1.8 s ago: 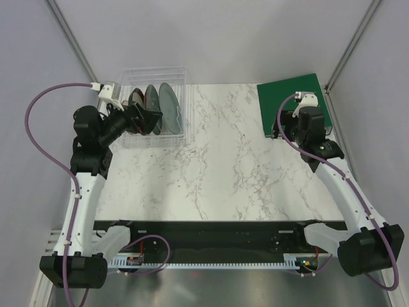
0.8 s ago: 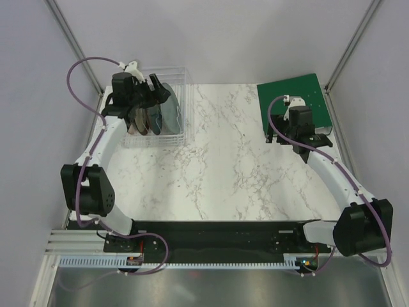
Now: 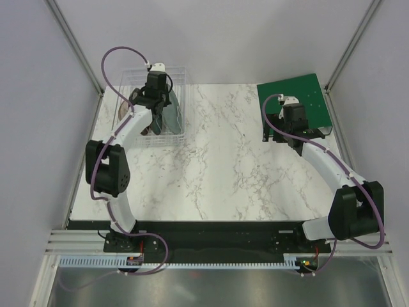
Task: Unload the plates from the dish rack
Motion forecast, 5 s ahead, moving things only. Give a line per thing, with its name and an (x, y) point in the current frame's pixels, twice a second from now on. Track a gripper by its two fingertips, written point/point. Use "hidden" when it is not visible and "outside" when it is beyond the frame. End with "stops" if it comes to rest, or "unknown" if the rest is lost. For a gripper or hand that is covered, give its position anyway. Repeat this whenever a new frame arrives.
grey-green plate: (170, 109) hidden (171, 100) (201, 124) (209, 126) (209, 122) (213, 122) (226, 118) (230, 112) (228, 105) (229, 107)
robot's left gripper: (163, 98)/(163, 98) (168, 86)/(168, 86) (162, 79)/(162, 79) (192, 107)/(192, 107) (199, 113)/(199, 113) (195, 113)/(195, 113) (196, 115)/(196, 115) (171, 110)/(190, 105) (143, 101)/(167, 98) (133, 103)/(156, 98) (134, 104)/(156, 100)
robot's right gripper: (264, 135)/(286, 135) (264, 133)/(286, 133) (251, 128)/(271, 128) (234, 120)/(245, 120) (231, 125)/(241, 127) (229, 123)/(235, 125) (225, 128)/(225, 128) (242, 116)/(243, 117) (245, 113)/(245, 113) (240, 104)/(242, 105) (237, 101)/(250, 109)

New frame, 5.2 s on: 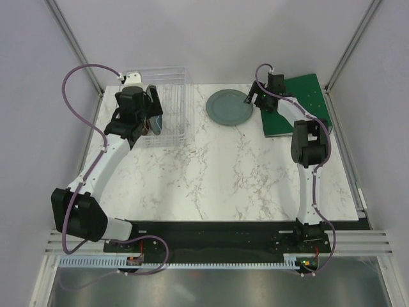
dark teal floral plate: (153, 109) (153, 109) (153, 108) (152, 96) hidden (193, 119) (204, 131) (205, 128) (213, 119) (231, 99) (230, 101)
robot's left gripper: (136, 107)/(157, 103) (142, 112)/(152, 110) (147, 107)/(147, 107) (148, 96)/(148, 96) (146, 87)/(146, 87) (176, 123)/(176, 123) (185, 131)/(185, 131) (187, 132)/(187, 132) (173, 129)/(189, 124) (142, 110)/(165, 105) (131, 109)/(153, 105)
robot's right gripper: (245, 102)/(260, 108) (249, 98)/(267, 102) (246, 116)/(265, 120) (244, 120)/(263, 122) (234, 122)/(252, 124) (224, 121)/(238, 120) (222, 125)/(234, 124) (222, 128)/(224, 128) (225, 126)/(225, 126) (252, 92)/(252, 92) (244, 102)/(245, 103)

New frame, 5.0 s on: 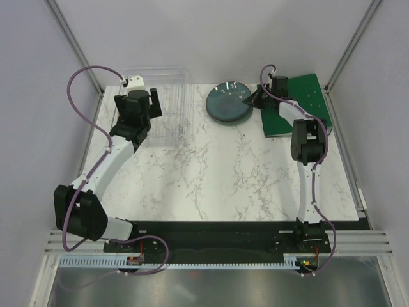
red-rimmed cream plate: hidden hidden hidden (137, 111) (137, 109) (135, 107) (133, 104) (119, 92) (140, 98) (179, 114) (195, 118)
small pink glass plate: hidden hidden hidden (127, 116) (125, 115) (121, 118) (114, 123) (113, 124) (113, 124) hidden hidden
clear wire dish rack: (153, 107) (153, 107) (153, 107) (153, 107) (152, 106) (147, 107) (138, 110) stops
robot's left gripper: (130, 109)/(153, 104) (129, 107)/(151, 102) (128, 109)/(150, 105) (130, 106)/(132, 106) (132, 105)/(132, 105) (127, 104)/(127, 104) (123, 102)/(123, 102) (111, 89)/(112, 89) (121, 88)/(121, 88) (168, 124)/(168, 124) (173, 116)/(173, 116)
robot's right gripper: (245, 102)/(245, 102) (240, 100)/(250, 107) (242, 103)/(258, 105) (251, 100)/(269, 101) (252, 105)/(271, 106) (252, 106)/(270, 107) (251, 109)/(270, 110) (248, 112)/(267, 113) (238, 113)/(254, 113) (223, 123)/(233, 122) (215, 126)/(220, 126)

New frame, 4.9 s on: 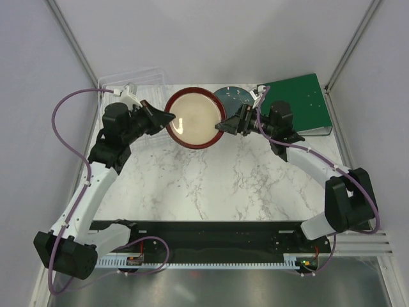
red-rimmed cream plate: (195, 118) (196, 121) (218, 103) (229, 100) (233, 97) (233, 101) (230, 103) stops
robot's left gripper: (173, 115)/(173, 115) (175, 119)/(175, 119) (149, 115)/(165, 109) (110, 115)/(133, 108) (105, 118)/(127, 111) (102, 119)/(124, 111) (102, 120)/(124, 113) (94, 125)/(114, 118) (94, 125)/(111, 119) (102, 124)/(111, 121) (104, 123)/(104, 123)
robot's right gripper: (216, 126)/(223, 126) (216, 126)/(216, 126) (238, 107)/(239, 107) (250, 103)/(251, 103) (246, 99)/(250, 102) (241, 101)/(252, 107) (239, 111)/(254, 110) (245, 112)/(261, 111) (246, 113)/(262, 111) (245, 115)/(260, 113) (244, 117)/(260, 116)

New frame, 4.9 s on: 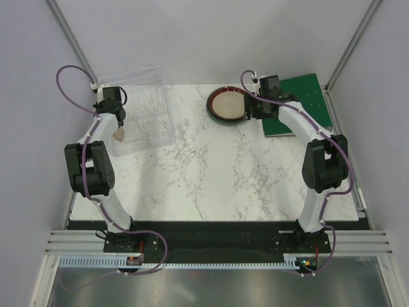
small pink glass plate: (114, 124) (111, 117) (114, 106) (155, 107) (187, 113) (196, 115) (201, 112) (221, 104) (225, 99) stops
robot's left gripper: (104, 123)/(104, 123) (98, 116)/(98, 116) (93, 105)/(93, 105) (140, 107)/(140, 107) (176, 117)/(176, 117) (181, 118)/(181, 118) (173, 122)/(186, 116) (164, 125)/(178, 119) (163, 128)/(178, 123) (163, 129)/(178, 124) (162, 133)/(178, 128)
robot's right gripper: (244, 117)/(260, 116) (243, 118)/(258, 117) (240, 114)/(256, 112) (219, 120)/(230, 120) (207, 117)/(215, 117) (209, 120)/(209, 120) (214, 116)/(214, 116) (232, 106)/(233, 106) (236, 100)/(237, 100) (235, 99)/(241, 102) (235, 102)/(251, 106)

